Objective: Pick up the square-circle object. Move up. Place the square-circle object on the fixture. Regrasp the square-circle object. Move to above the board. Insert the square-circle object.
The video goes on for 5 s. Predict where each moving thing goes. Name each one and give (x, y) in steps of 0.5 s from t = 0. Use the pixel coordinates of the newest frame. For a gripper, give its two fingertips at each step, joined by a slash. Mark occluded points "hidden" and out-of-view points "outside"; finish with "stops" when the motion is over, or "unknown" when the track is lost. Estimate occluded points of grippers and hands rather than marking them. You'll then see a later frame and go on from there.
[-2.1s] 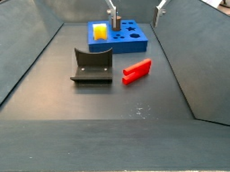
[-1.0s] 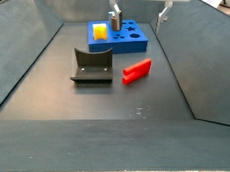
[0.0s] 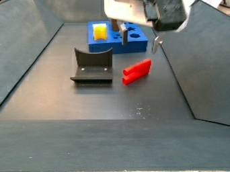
red square-circle peg: (137, 71) (136, 71) (133, 70) (134, 68) (136, 61) (137, 55) (139, 42) (141, 26) (138, 22) (123, 29) (110, 30)
gripper: (126, 43)/(152, 51) (125, 56)/(148, 64) (131, 68)/(140, 72) (132, 67)/(141, 71) (131, 66)/(141, 70) (133, 55)/(143, 59) (134, 44)/(145, 47) (137, 25)/(149, 28) (131, 24)/(144, 27) (117, 31)/(130, 32) (104, 33)/(117, 34)

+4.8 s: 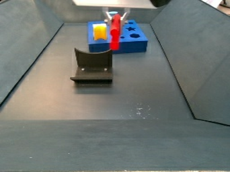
red square-circle peg: (115, 31) (102, 27) (93, 20) (92, 19) (93, 33) (93, 50) (93, 58) (93, 59) stops
gripper: (109, 33)/(122, 33) (96, 29)/(110, 30) (85, 18)/(99, 19) (85, 15)/(99, 16) (87, 27)/(100, 27) (87, 48)/(99, 48) (86, 54)/(98, 54) (78, 49)/(104, 49) (74, 30)/(103, 30) (73, 8)/(103, 7) (75, 5)/(105, 3)

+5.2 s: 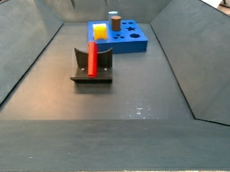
red square-circle peg: (93, 60) (93, 60) (93, 60) (93, 60) (93, 60) (93, 60) (93, 60) (93, 60) (93, 60) (88, 49) (81, 27)
gripper: (75, 6)/(105, 3) (75, 8)/(105, 4) (75, 8)/(106, 5) (75, 6)/(107, 4) (74, 4)/(107, 3) (78, 18)/(109, 16) (81, 41)/(109, 39) (82, 56)/(108, 54) (81, 58)/(107, 56) (85, 50)/(97, 49) (76, 26)/(89, 26)

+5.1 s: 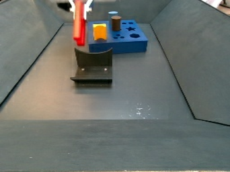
red square-circle peg: (79, 22) (74, 4) hidden hidden hidden hidden hidden (128, 0) (128, 1) (127, 3) (127, 5)
gripper: (75, 21)/(88, 21) outside outside outside outside outside outside outside outside outside (126, 1)/(131, 3)

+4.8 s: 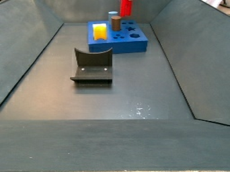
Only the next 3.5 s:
red square-circle peg: (127, 4) (127, 8) (130, 8) (130, 8) (131, 9) (129, 11) (128, 14) (127, 18)
gripper: outside (126, 4)/(130, 7) (130, 4)/(133, 6) (131, 4)/(133, 6) (131, 6)/(133, 8) (129, 7)/(131, 10) (128, 8)/(130, 11) (127, 13)/(129, 16)

